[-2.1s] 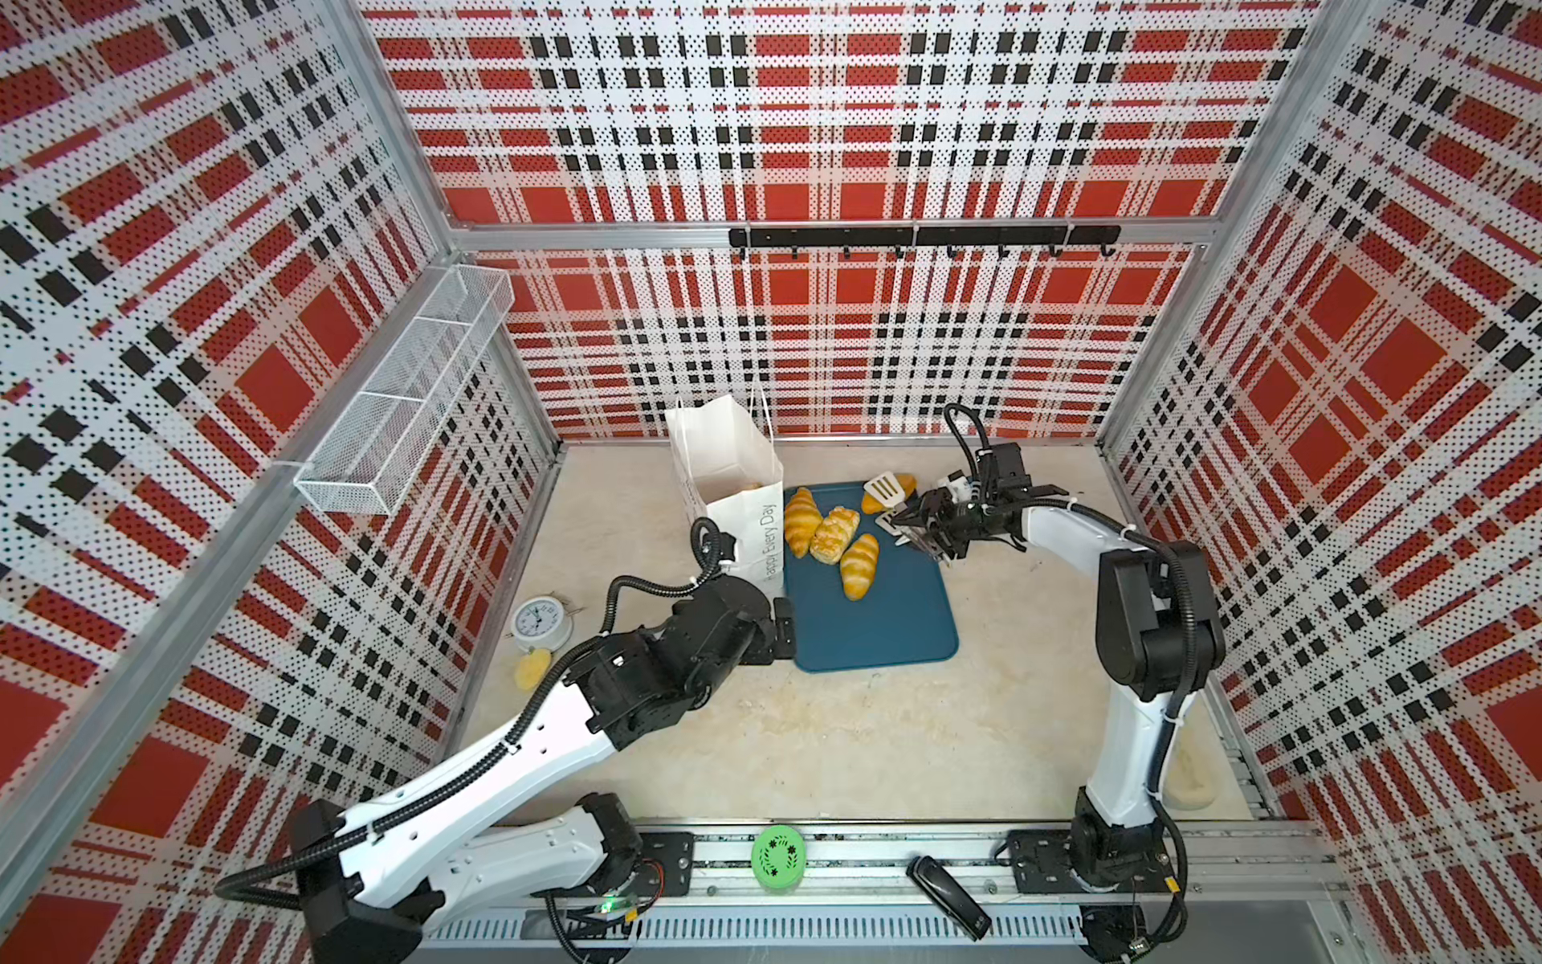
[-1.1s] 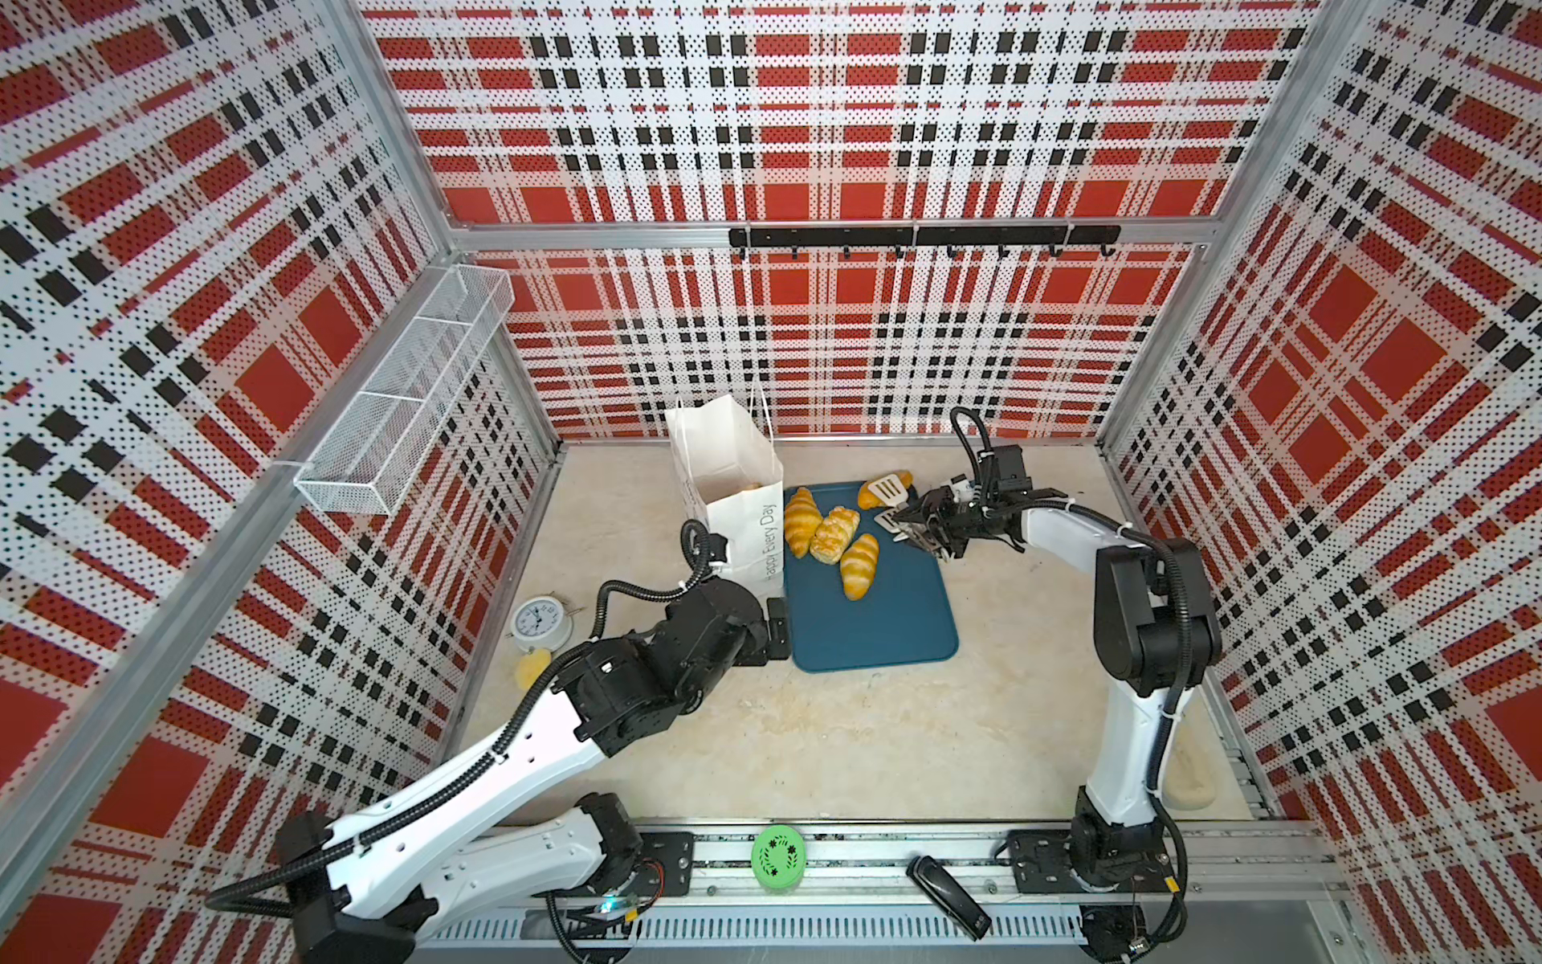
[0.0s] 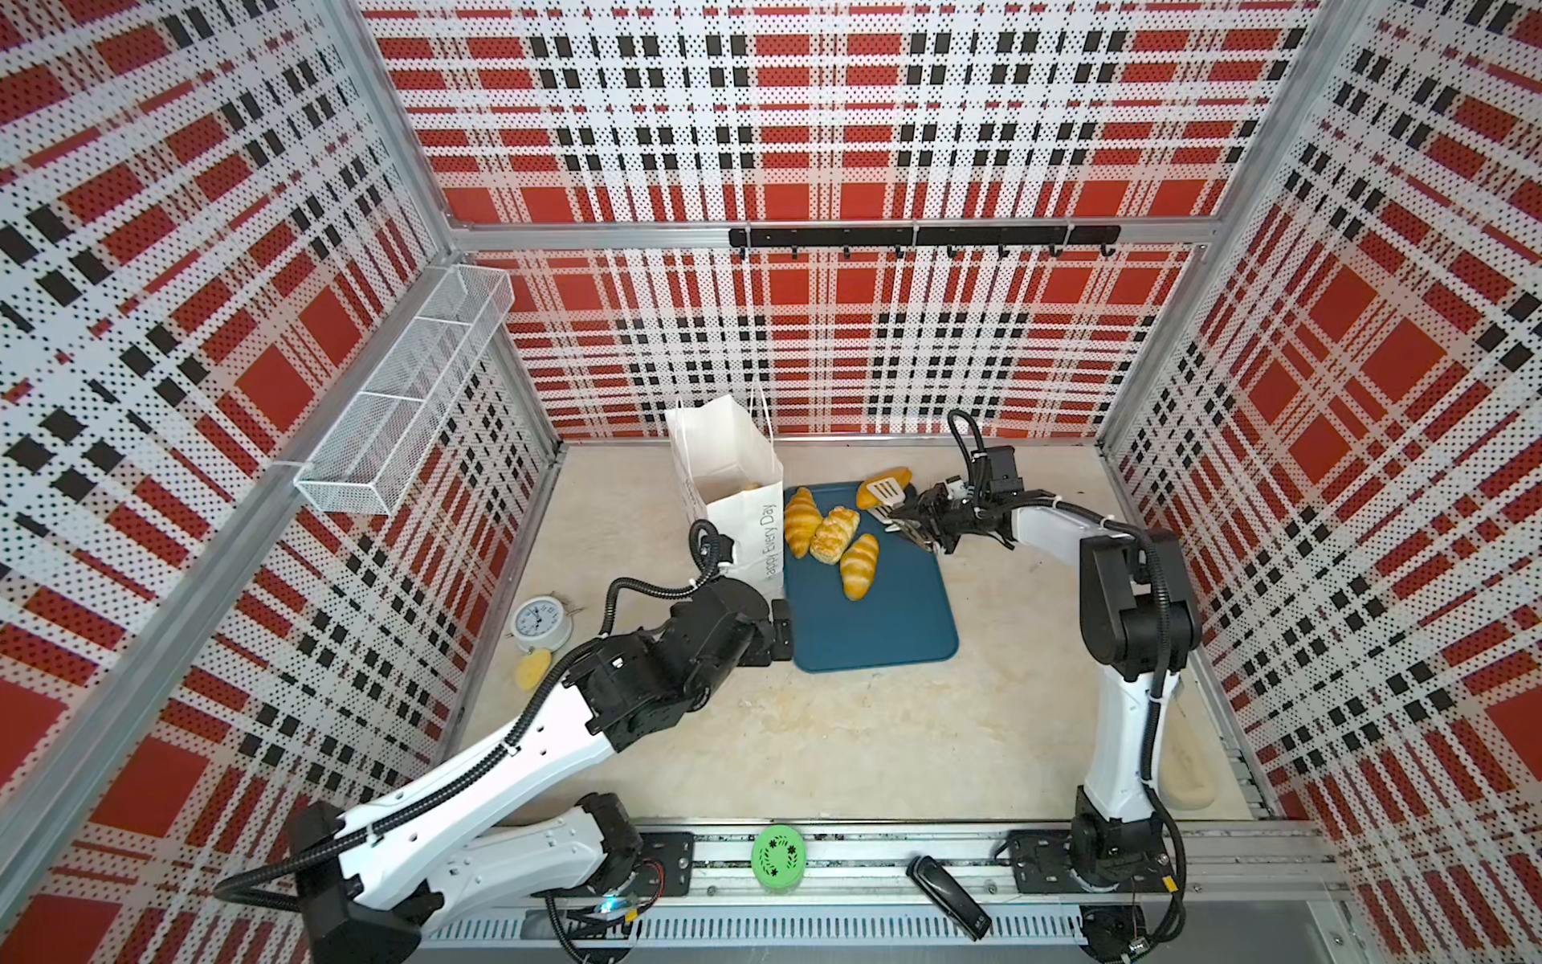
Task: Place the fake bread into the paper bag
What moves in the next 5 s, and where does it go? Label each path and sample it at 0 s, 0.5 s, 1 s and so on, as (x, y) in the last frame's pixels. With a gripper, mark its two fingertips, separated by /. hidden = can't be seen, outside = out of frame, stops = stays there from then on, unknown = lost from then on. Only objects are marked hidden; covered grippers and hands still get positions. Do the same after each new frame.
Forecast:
flat orange bread: (884, 487) (885, 485) (891, 477) (897, 471) (897, 466) (875, 458) (849, 450) (785, 442) (746, 434) (731, 429) (730, 455)
robot's left gripper: (721, 608)/(788, 607) (712, 606)/(780, 603) (706, 605)/(774, 602) (705, 603)/(773, 600) (709, 589)/(778, 586) (705, 582)/(774, 577) (695, 560)/(764, 553) (662, 555)/(730, 541) (639, 561)/(706, 543) (642, 574)/(708, 555) (653, 580)/(720, 562)
robot's right gripper: (891, 514)/(897, 530) (892, 521)/(897, 532) (903, 519)/(909, 528) (916, 530)/(923, 536) (919, 545)/(928, 548) (916, 558)/(925, 557) (897, 553)/(907, 548) (856, 539)/(866, 531) (806, 514)/(818, 504) (796, 497)/(808, 488) (791, 494)/(808, 482)

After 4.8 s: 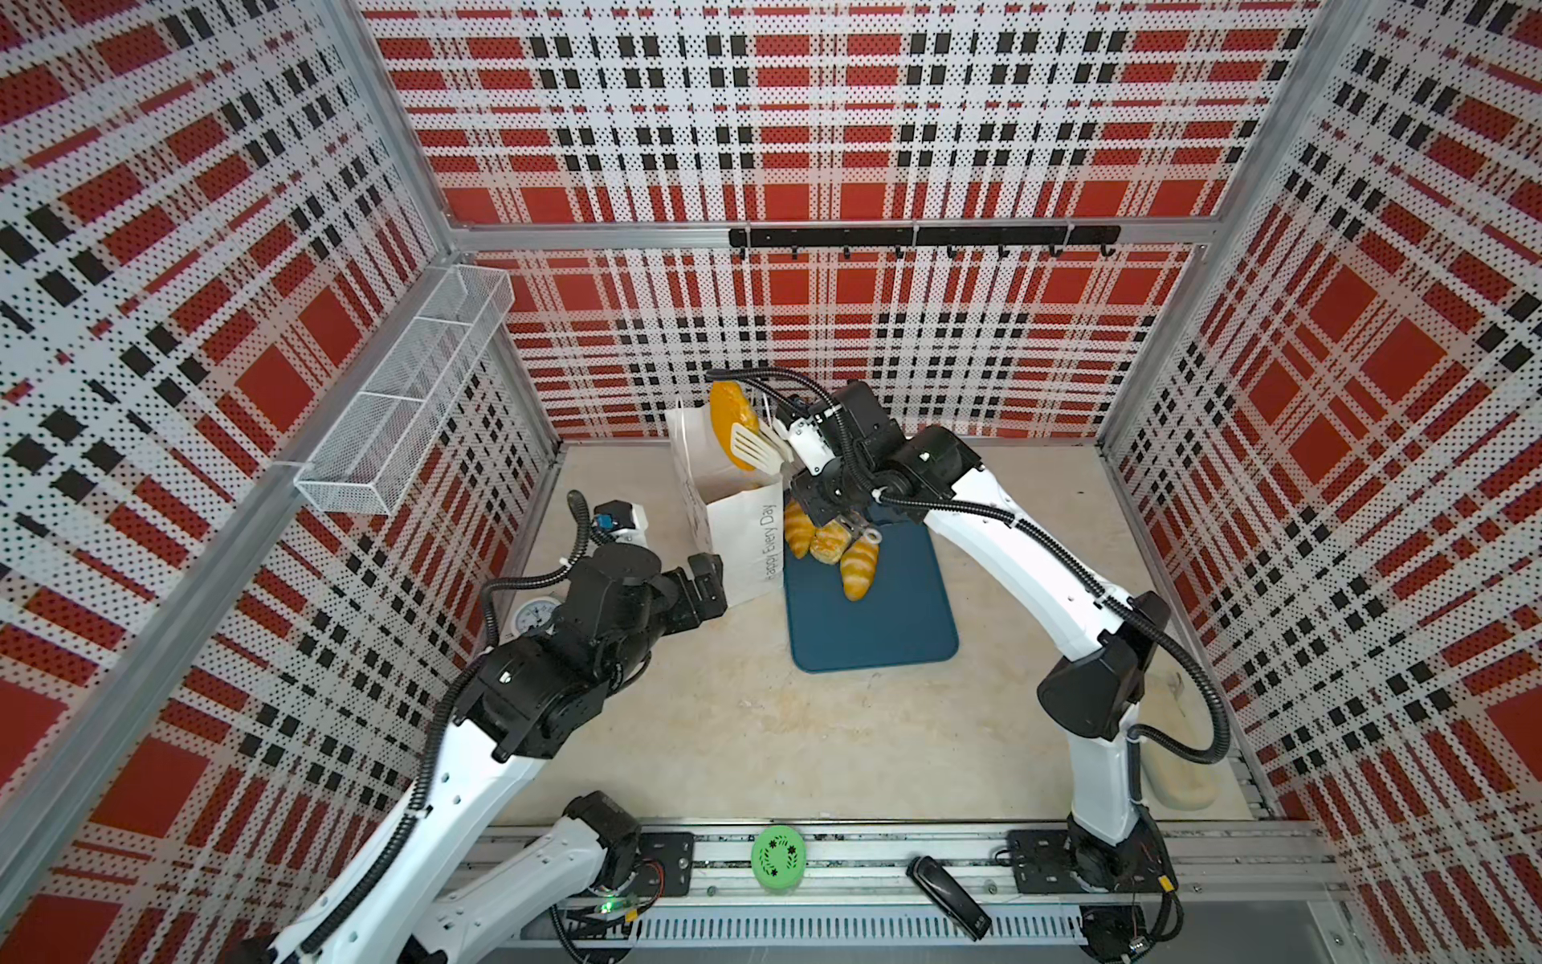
flat orange bread: (735, 429) (723, 494) stops
striped bread roll: (858, 566) (858, 566) (858, 566) (858, 566) (858, 566) (862, 561) (886, 549) (903, 549) stops
robot's left gripper: (652, 579)/(719, 562) (647, 583)/(715, 565) (658, 587)/(727, 572) (677, 619)/(746, 605) (711, 644)/(778, 635) (723, 651)/(791, 644) (727, 647)/(796, 640) (756, 640)/(824, 645) (778, 633)/(845, 643) (788, 623)/(854, 636) (791, 610)/(855, 623)
robot's right gripper: (794, 493)/(808, 484) (787, 496)/(813, 477) (826, 513)/(855, 492) (899, 578)/(932, 563) (899, 629)/(932, 617) (884, 623)/(912, 613) (923, 609)/(938, 602) (930, 607)/(959, 594) (927, 605)/(956, 591) (928, 598)/(950, 587) (930, 593)/(945, 586)

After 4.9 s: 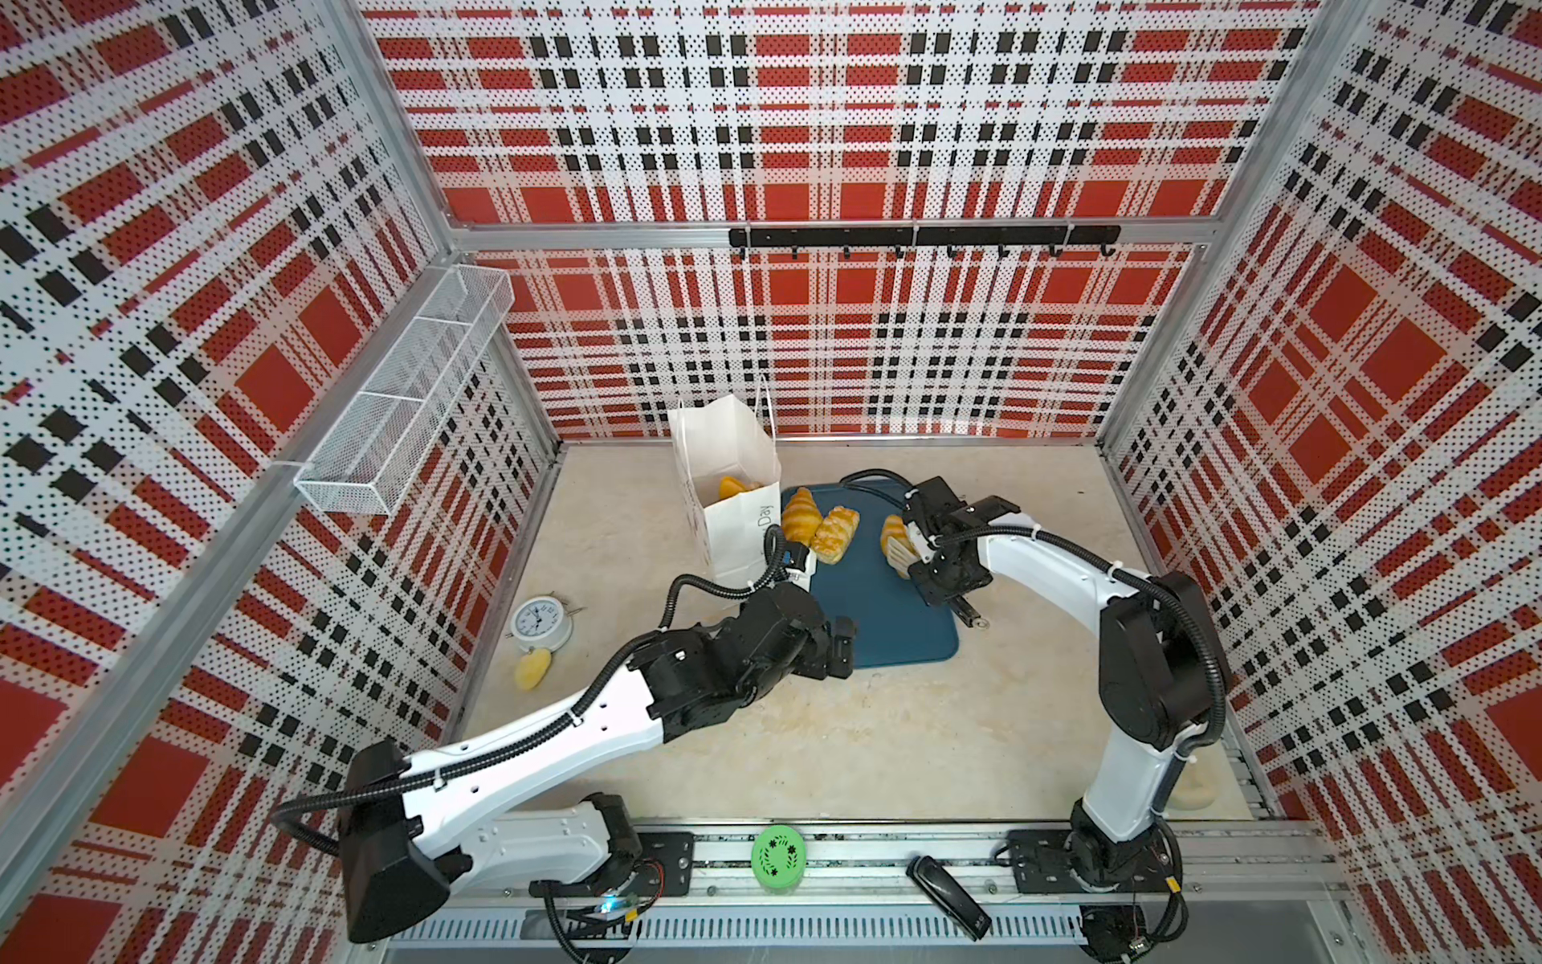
striped bread roll: (899, 545) (890, 518) (879, 494) (868, 468) (845, 434) (798, 411) (749, 402) (732, 410) (721, 447) (710, 484) (706, 496)
robot's left gripper: (790, 612)/(855, 625) (790, 600)/(854, 614) (786, 571)/(850, 586) (773, 533)/(840, 546) (756, 514)/(824, 526) (718, 498)/(789, 503) (656, 508)/(728, 501) (635, 531)/(706, 520) (642, 542)/(712, 531) (644, 546)/(714, 535) (657, 548)/(731, 542)
robot's right gripper: (931, 594)/(946, 587) (927, 578)/(941, 573) (919, 562)/(933, 558) (910, 552)/(924, 548) (888, 525)/(902, 520) (856, 502)/(870, 495) (803, 498)/(816, 488) (790, 492)/(805, 483) (793, 497)/(810, 486) (789, 496)/(815, 479) (810, 497)/(839, 478)

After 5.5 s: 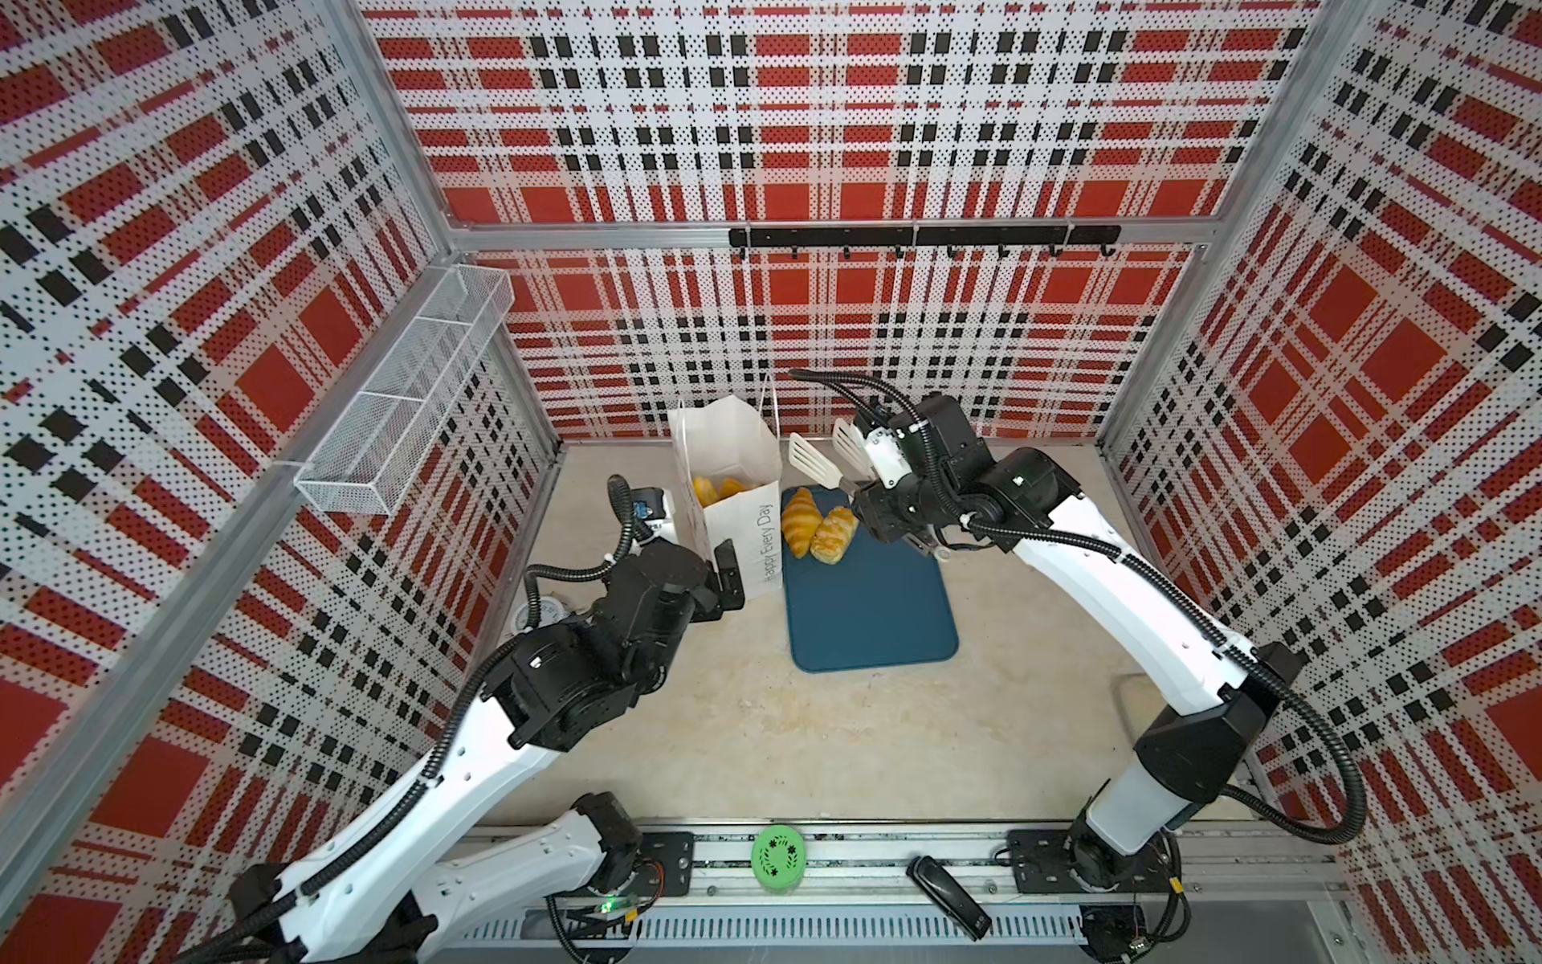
robot's left gripper: (654, 554)/(730, 546) (665, 568)/(741, 561) (683, 598)/(756, 591) (705, 619)/(775, 613) (710, 623)/(780, 617) (714, 624)/(783, 620) (717, 626)/(786, 623) (728, 631)/(797, 630) (753, 635)/(820, 637) stops
robot's right gripper: (859, 508)/(889, 491) (897, 556)/(928, 543) (887, 587)/(918, 576) (869, 598)/(901, 589) (853, 586)/(885, 579) (861, 583)/(887, 577) (901, 580)/(930, 574) (903, 587)/(933, 575) (894, 579)/(923, 565) (889, 574)/(917, 559) (885, 567)/(909, 552)

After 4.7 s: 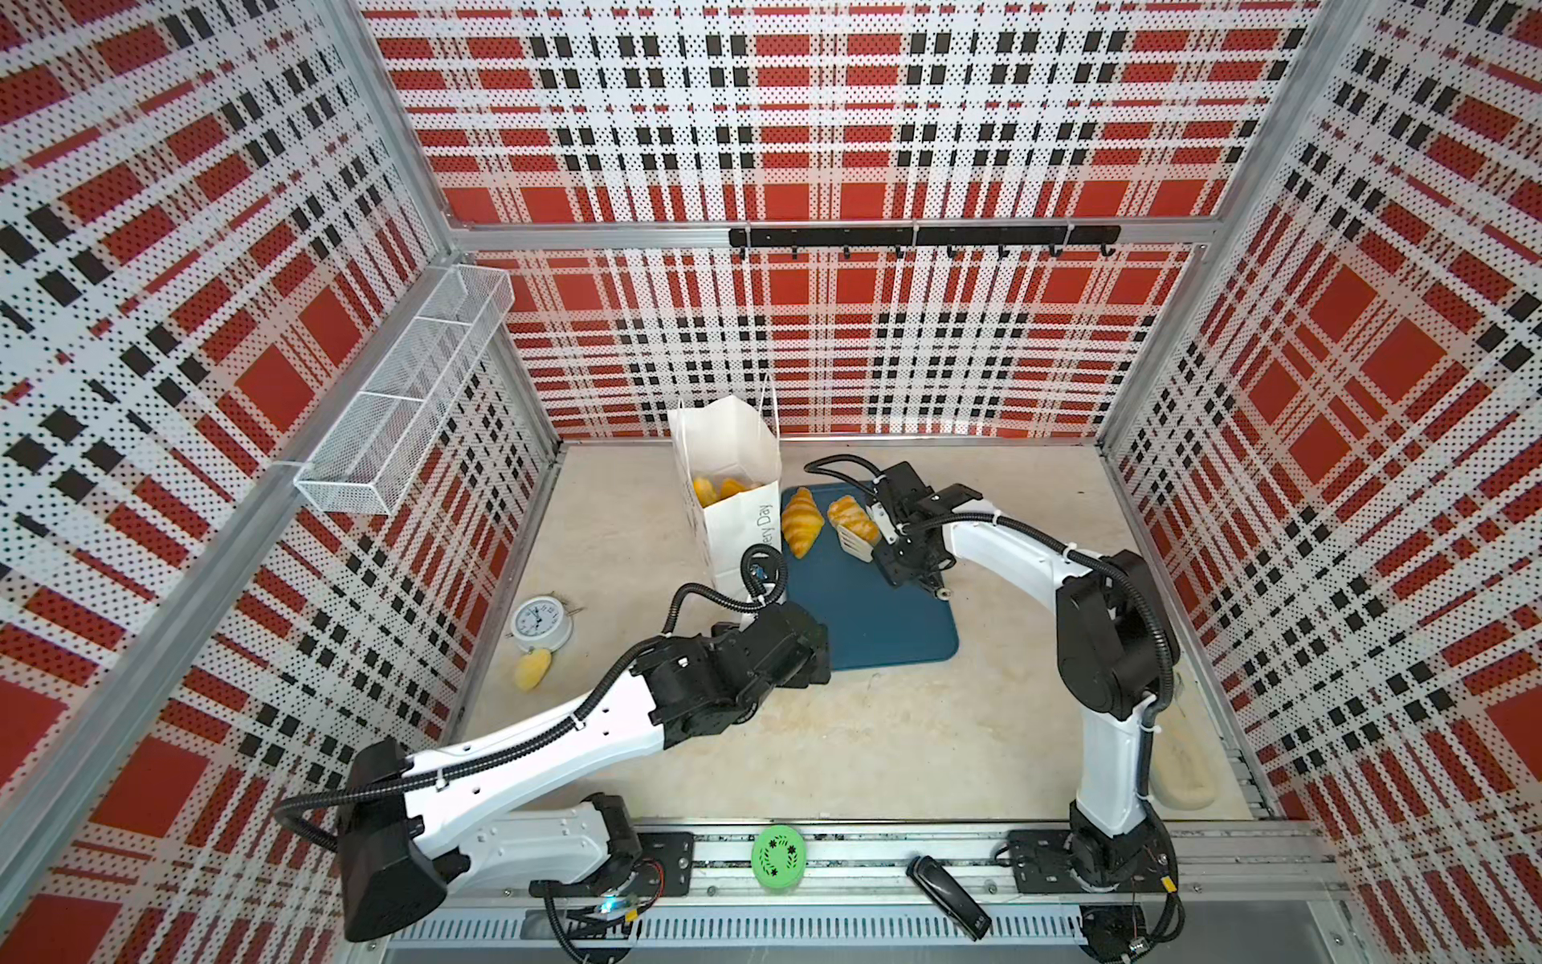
braided bread: (853, 523) (851, 524) (849, 525) (849, 520) (850, 508) (850, 492) (846, 473) (841, 449) (822, 411) (779, 383) (737, 398)
robot's left gripper: (755, 633)/(822, 634) (758, 627)/(824, 627) (756, 622)/(822, 622) (751, 613)/(816, 614) (747, 595)/(813, 597) (736, 580)/(802, 581) (727, 559)/(794, 562) (710, 537)/(780, 541) (690, 520)/(761, 522) (659, 515)/(730, 511) (638, 532)/(708, 524)
robot's right gripper: (887, 573)/(914, 558) (887, 569)/(908, 556) (891, 569)/(906, 559) (890, 567)/(904, 558) (893, 564)/(909, 556) (894, 548)/(911, 541) (894, 541)/(912, 534) (890, 522)/(907, 515) (874, 492)/(892, 485) (840, 470)/(859, 460) (801, 485)/(820, 474)

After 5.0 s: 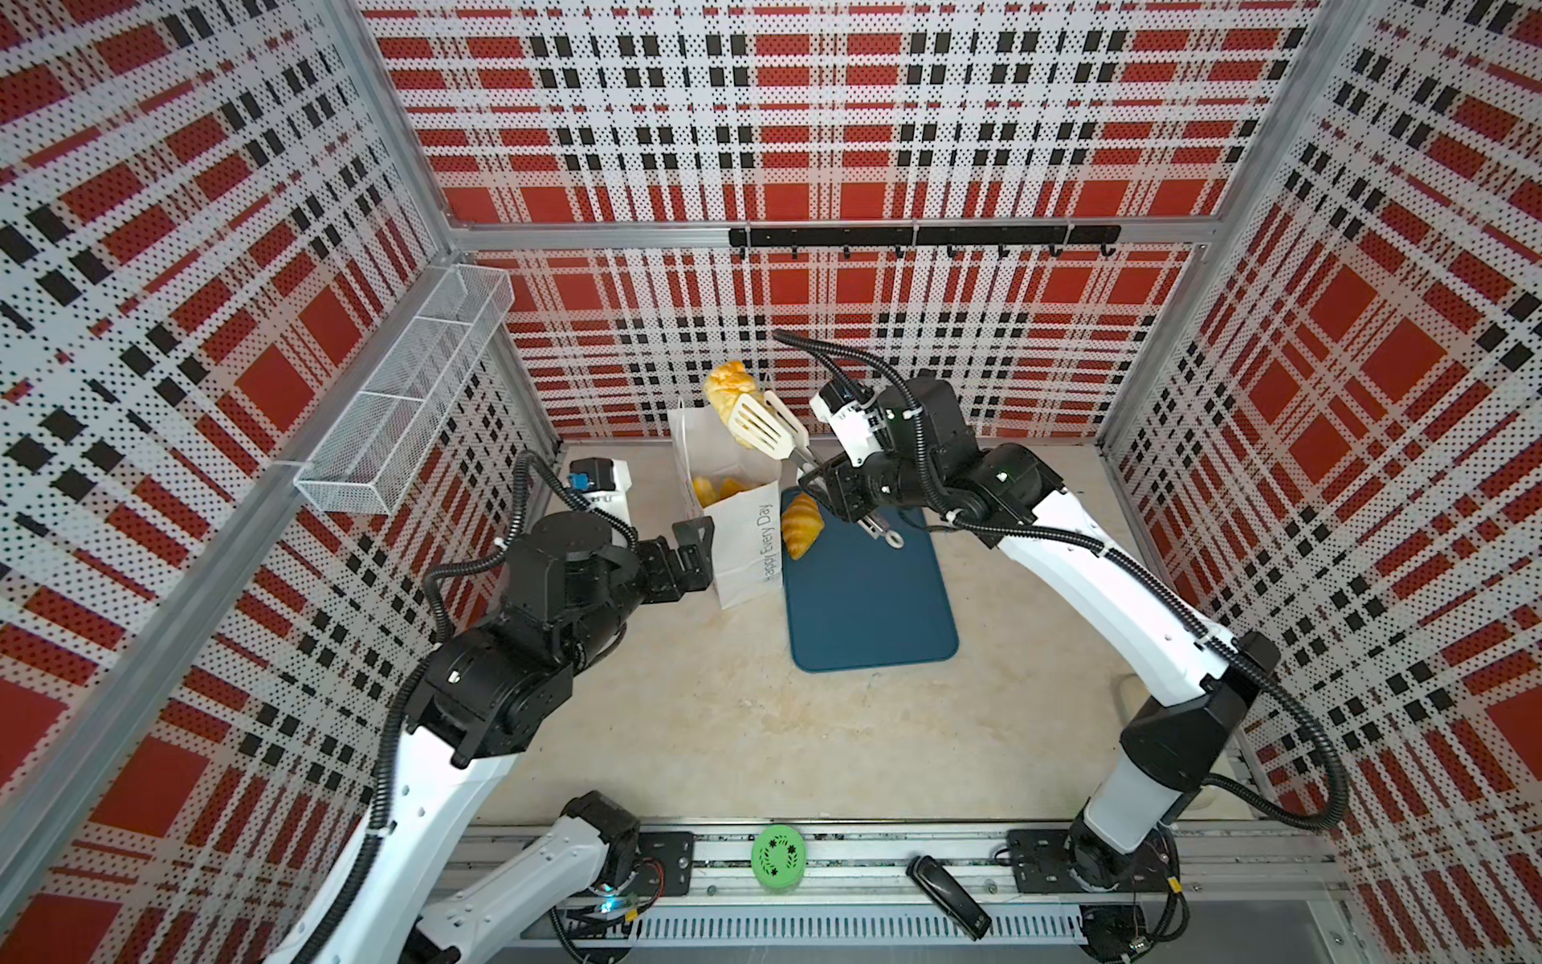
braided bread: (737, 398) (730, 424) (725, 496) stops
robot's left gripper: (638, 532)/(708, 524) (640, 552)/(709, 543) (649, 569)/(715, 557) (651, 577)/(720, 567) (660, 597)/(730, 588) (668, 619)/(737, 608) (674, 642)/(741, 628) (682, 649)/(746, 635) stops
robot's right gripper: (801, 485)/(820, 474) (793, 499)/(813, 487) (792, 503)/(820, 487) (813, 506)/(842, 489) (869, 521)/(902, 506) (889, 554)/(923, 541) (865, 579)/(898, 570) (844, 590)/(877, 584) (831, 590)/(864, 584) (827, 586)/(854, 579) (854, 586)/(874, 579)

